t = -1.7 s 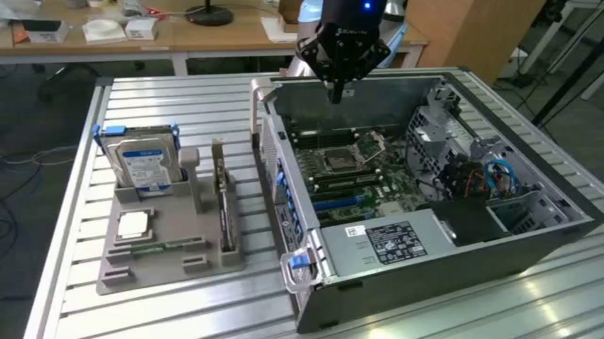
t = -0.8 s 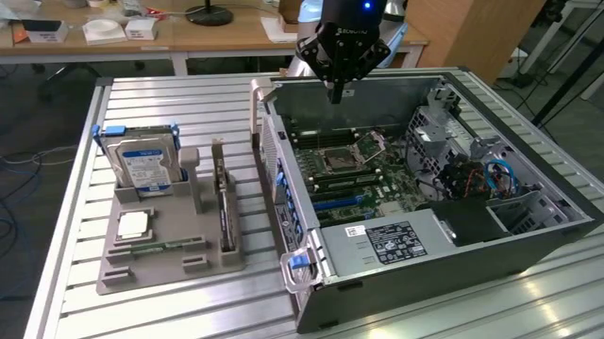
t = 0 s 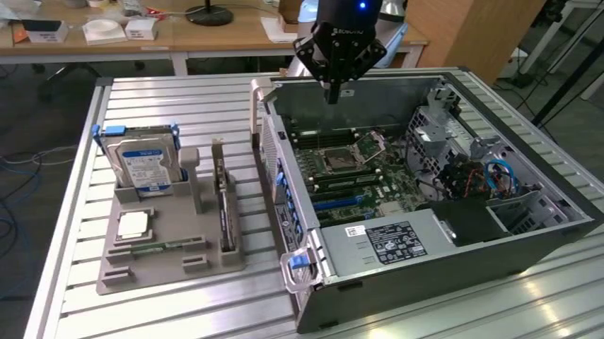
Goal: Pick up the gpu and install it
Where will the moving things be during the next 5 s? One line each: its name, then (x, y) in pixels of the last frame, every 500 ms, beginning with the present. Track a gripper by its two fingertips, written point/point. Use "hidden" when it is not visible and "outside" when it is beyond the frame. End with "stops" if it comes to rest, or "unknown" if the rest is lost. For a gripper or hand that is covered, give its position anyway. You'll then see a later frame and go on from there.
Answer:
gripper: (329, 103)/(329, 103) (326, 103)/(325, 103) (322, 104)/(322, 104) (318, 104)/(318, 104) (314, 105)/(313, 105) (309, 105)/(309, 105) (305, 106)/(305, 106) (300, 106)/(300, 106) (296, 107)/(295, 107) (291, 107)/(291, 107) (287, 108)/(286, 108)

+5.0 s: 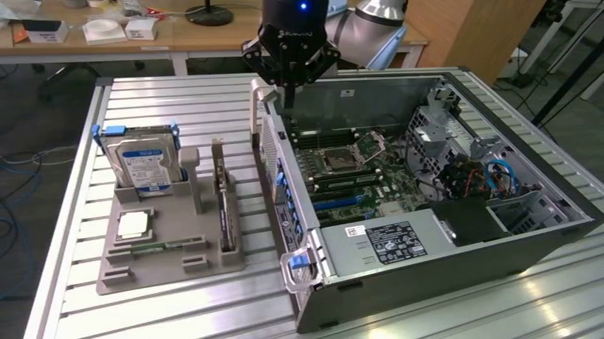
gripper: (287, 108)/(286, 108) (282, 108)/(282, 108) (278, 109)/(277, 109) (272, 110)/(271, 110) (266, 110)/(265, 110) (259, 111)/(259, 111) (253, 112)/(252, 112) (246, 112)/(246, 112) (240, 113)/(239, 113) (233, 114)/(232, 114) (226, 115)/(226, 115)

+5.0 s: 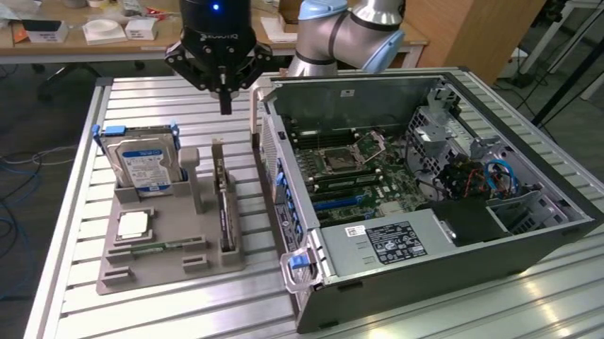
gripper: (226, 115)/(226, 115) (221, 115)/(220, 115) (221, 115)/(220, 115) (221, 115)/(220, 115) (222, 115)/(220, 115) (228, 115)/(213, 116) (235, 114)/(206, 115) (238, 113)/(202, 114) stops

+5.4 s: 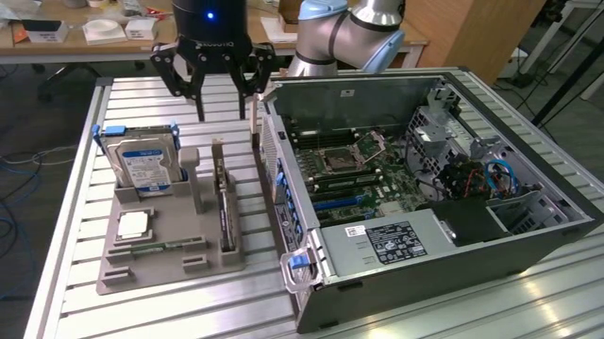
gripper: (240, 119)/(204, 121) (241, 122)/(205, 124) (241, 125)/(205, 127) (241, 125)/(205, 127) (241, 126)/(205, 128) (241, 130)/(206, 132) (241, 134)/(207, 136) (242, 139)/(207, 141) (242, 143)/(208, 145) (243, 148)/(209, 150) (244, 153)/(209, 155)

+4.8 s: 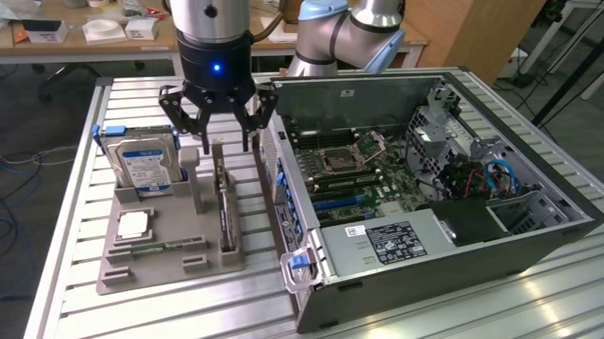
gripper: (244, 151)/(209, 153) (244, 156)/(210, 158) (245, 160)/(210, 163) (246, 164)/(211, 167) (246, 168)/(211, 171) (246, 170)/(211, 173) (244, 173)/(209, 176) (244, 173)/(209, 176) (244, 174)/(209, 177) (244, 177)/(210, 180) (244, 181)/(210, 184)

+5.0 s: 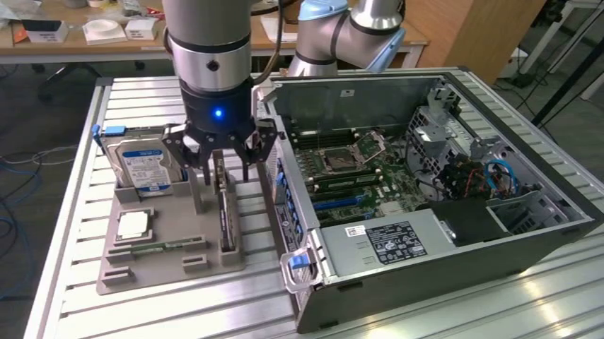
gripper: (244, 181)/(210, 184) (244, 184)/(211, 187) (244, 187)/(212, 191) (244, 190)/(212, 194) (245, 193)/(212, 196) (244, 194)/(212, 197) (245, 194)/(213, 198) (243, 197)/(212, 200) (242, 200)/(211, 203) (241, 203)/(210, 206) (241, 206)/(210, 210)

